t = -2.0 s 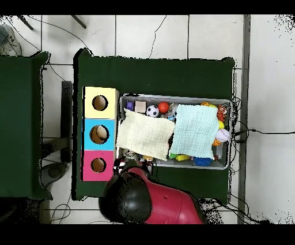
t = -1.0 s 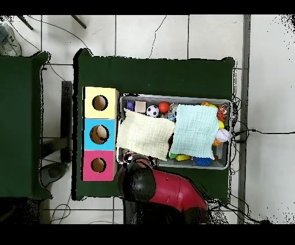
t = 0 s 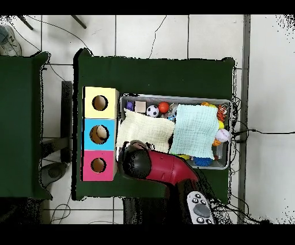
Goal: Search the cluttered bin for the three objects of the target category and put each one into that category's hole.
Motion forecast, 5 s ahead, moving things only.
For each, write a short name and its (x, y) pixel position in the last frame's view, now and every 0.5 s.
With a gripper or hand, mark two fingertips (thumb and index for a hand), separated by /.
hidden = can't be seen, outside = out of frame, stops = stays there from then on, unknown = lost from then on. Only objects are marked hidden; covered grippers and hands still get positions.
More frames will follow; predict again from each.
gripper: (134, 143)/(143, 143) (136, 134)/(145, 135) (145, 127)/(154, 128) (148, 122)/(157, 123) (145, 123)/(154, 124) (139, 124)/(148, 125) (136, 124)/(144, 124) (135, 123)/(143, 123) (139, 122)/(139, 122) (135, 125)/(135, 125) (134, 129)/(134, 129)

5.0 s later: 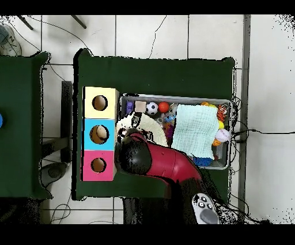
cream cloth: (140, 132) (134, 135) (118, 142) (128, 149) (135, 153) (166, 156) (187, 159) (201, 157) (204, 160) stops
gripper: (134, 129)/(134, 129) (125, 138)/(125, 138) (119, 152)/(119, 152) (123, 162)/(123, 162) (138, 166)/(138, 166) (175, 168)/(175, 168) (196, 170)/(196, 170) (207, 167)/(207, 167) (210, 169)/(210, 169) (213, 171)/(213, 171) (211, 169)/(218, 171)

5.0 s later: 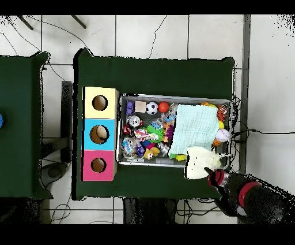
gripper: (211, 168)/(218, 171) (207, 164)/(216, 166) (188, 153)/(198, 154) (169, 141)/(180, 140) (160, 134)/(170, 133) (159, 128)/(168, 127) (158, 126)/(167, 126) (158, 120)/(167, 122) (159, 115)/(167, 119) (161, 114)/(169, 118) (160, 110)/(168, 113)

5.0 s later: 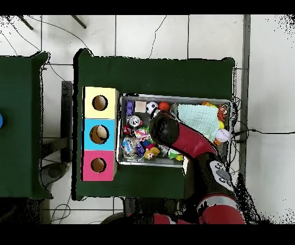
gripper: (160, 110)/(168, 114) (160, 107)/(168, 110) (162, 102)/(170, 106) (162, 102)/(170, 106) (160, 104)/(168, 107) (155, 105)/(163, 109) (155, 107)/(163, 110) (157, 111)/(165, 115) (156, 115)/(164, 118) (151, 115)/(159, 118) (147, 114)/(155, 117)

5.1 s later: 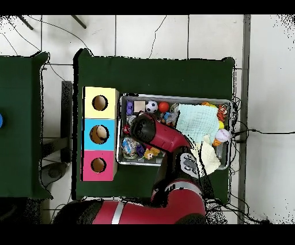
small soccer ball: (152, 107) (152, 107) (153, 107) (153, 107) (153, 107) (153, 107) (153, 106) (153, 105) (153, 104) hidden (151, 114)
human hand: outside outside outside outside outside outside outside outside outside (6, 148)/(10, 162) (9, 142)/(13, 151)
gripper: (147, 114)/(155, 117) (148, 114)/(156, 117) (149, 114)/(157, 117) (150, 114)/(157, 117) (151, 114)/(158, 117) (151, 114)/(158, 117) (152, 114)/(158, 116) (152, 112)/(158, 114) (151, 111)/(158, 114) (150, 117)/(156, 119) (145, 125)/(152, 128)

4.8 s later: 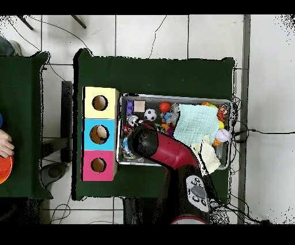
crushed plastic bottle with blue label: hidden hidden hidden (132, 142) (127, 144) (119, 147) (109, 150) (106, 151) (106, 148) (99, 145) (95, 141)
red bowl: (4, 165) (4, 165) hidden (3, 83) stops
human hand: (11, 141)/(13, 149) (7, 146)/(13, 155) outside (1, 67)/(10, 69) outside outside outside outside outside outside outside
gripper: (148, 120)/(154, 123) (144, 128)/(150, 131) (141, 134)/(146, 137) (130, 135)/(136, 137) (126, 137)/(132, 139) (121, 141)/(127, 142) (110, 144)/(116, 145) (106, 147)/(111, 148) (107, 144)/(112, 145) (100, 140)/(105, 141) (95, 137)/(100, 138)

